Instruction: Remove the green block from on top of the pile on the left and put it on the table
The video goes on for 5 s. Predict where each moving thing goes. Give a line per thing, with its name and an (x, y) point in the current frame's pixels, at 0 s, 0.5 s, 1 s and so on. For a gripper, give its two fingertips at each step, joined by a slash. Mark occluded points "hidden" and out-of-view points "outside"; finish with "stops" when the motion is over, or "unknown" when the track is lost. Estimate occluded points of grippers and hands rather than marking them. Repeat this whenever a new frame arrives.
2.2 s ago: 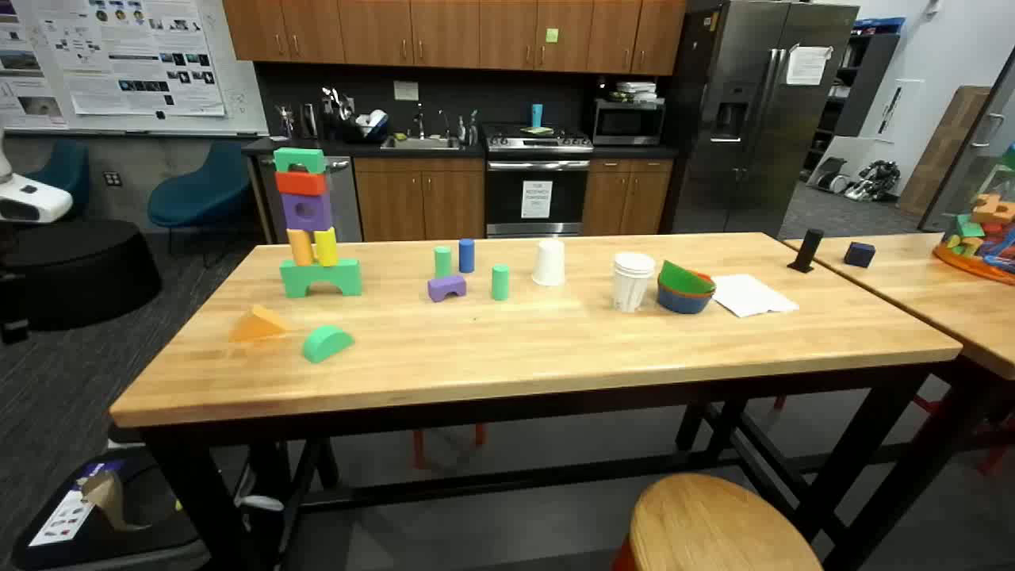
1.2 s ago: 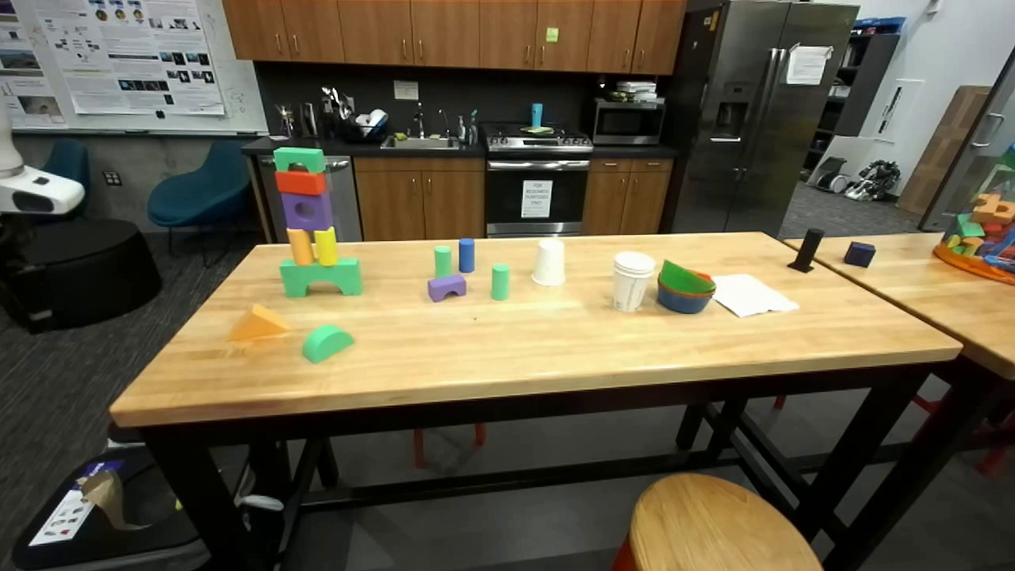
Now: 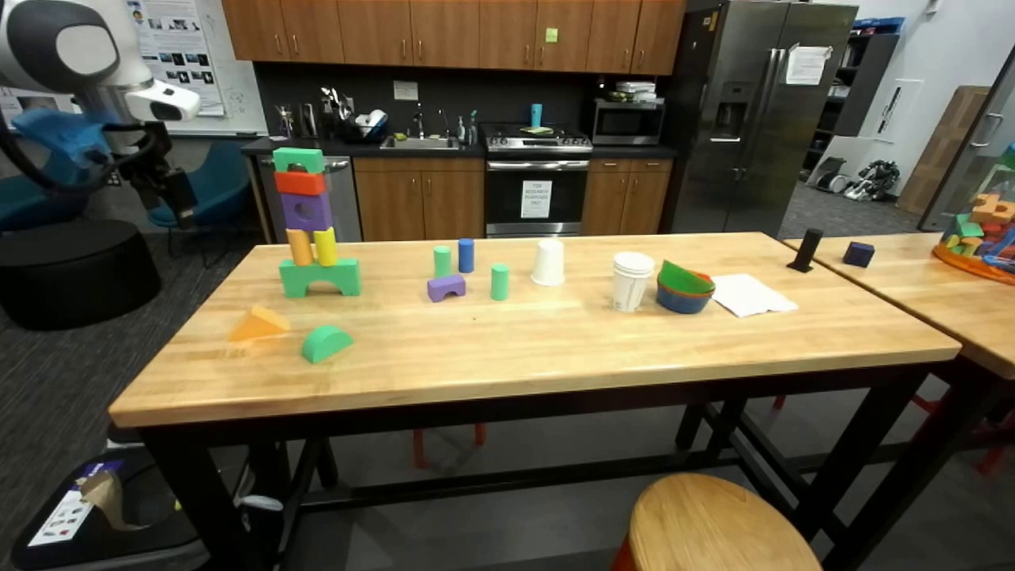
gripper: (189, 231)/(157, 213) (195, 230)/(163, 212) (233, 206)/(204, 189) (246, 159)/(228, 138) (251, 140)/(241, 121) (270, 145)/(265, 128) (289, 155)/(286, 139) (286, 157)/(283, 141) (295, 168)/(297, 152) (301, 166)/(307, 149) (307, 168)/(310, 160)

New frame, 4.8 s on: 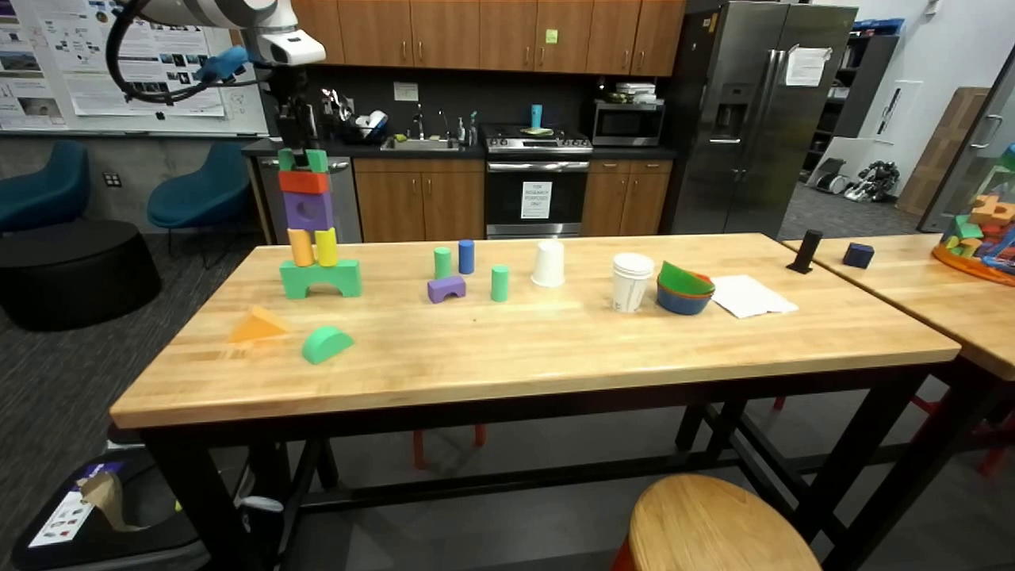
small green arch block: (303, 160) (306, 160) (304, 151) (285, 111) (314, 134) (330, 174) (313, 238) (306, 282) (322, 291) (337, 299) (344, 299)
gripper: (304, 167)/(309, 156) (308, 168)/(311, 160) (306, 159)/(309, 151) (289, 122)/(290, 113) (309, 116)/(310, 107) (342, 196)/(343, 186) (314, 279)/(314, 267) (307, 290)/(304, 279) (333, 303)/(332, 291) (339, 309)/(342, 296) (342, 305)/(346, 291)

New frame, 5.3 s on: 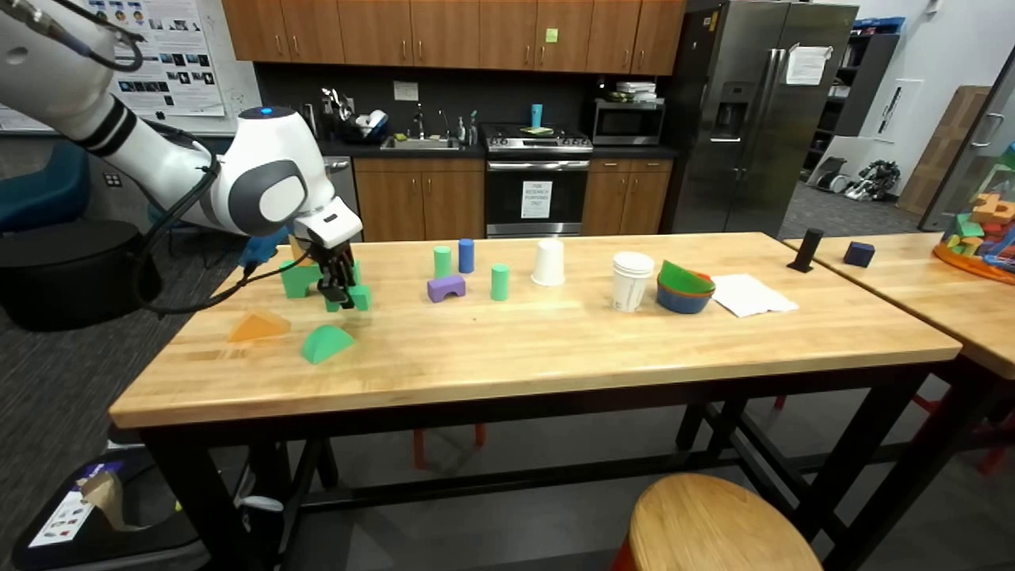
gripper: (350, 309)/(353, 295) (355, 312)/(357, 290) (354, 312)/(356, 289) (354, 312)/(356, 289) (356, 307)/(350, 280) (349, 284)/(326, 264) (340, 267)/(301, 254) (339, 267)/(299, 255) (336, 258)/(295, 248) (290, 242)/(231, 238) (277, 270)/(206, 270)

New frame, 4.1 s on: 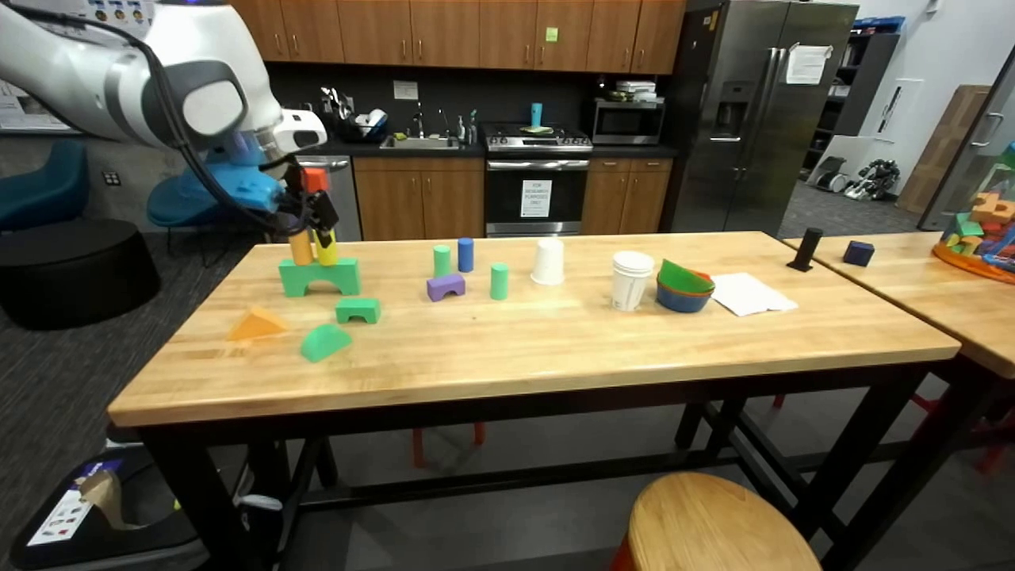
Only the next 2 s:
gripper: (328, 248)/(283, 240) (280, 249)/(215, 246) (277, 274)/(205, 273) (275, 274)/(205, 273) (282, 276)/(217, 274)

